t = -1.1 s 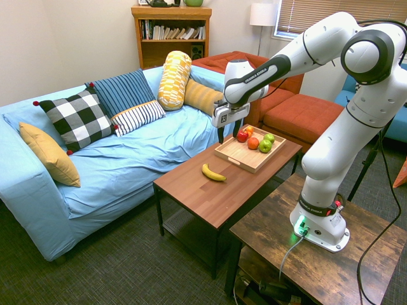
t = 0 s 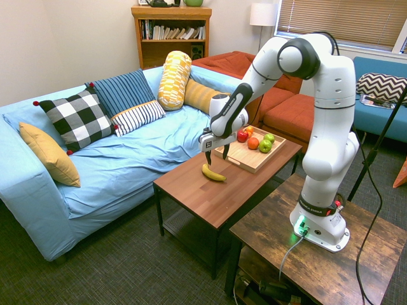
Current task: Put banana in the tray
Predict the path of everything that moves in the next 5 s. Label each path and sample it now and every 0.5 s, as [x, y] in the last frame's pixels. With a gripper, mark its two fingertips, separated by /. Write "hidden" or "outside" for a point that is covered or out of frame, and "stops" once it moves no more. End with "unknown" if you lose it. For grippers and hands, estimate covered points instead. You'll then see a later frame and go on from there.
yellow banana: [212, 175] [212, 175] [212, 175] [212, 175] [212, 175] [219, 158] [235, 143] [247, 143] [245, 150] [246, 155] [246, 156]
robot gripper: [210, 165]/[224, 159] [204, 170]/[218, 164] [202, 175]/[216, 170] [203, 175]/[214, 171] [204, 175]/[211, 171] [211, 158]/[217, 155] [227, 142]/[234, 140] [239, 142]/[245, 139] [238, 150]/[244, 147] [238, 155]/[245, 153] [236, 156]/[245, 153]

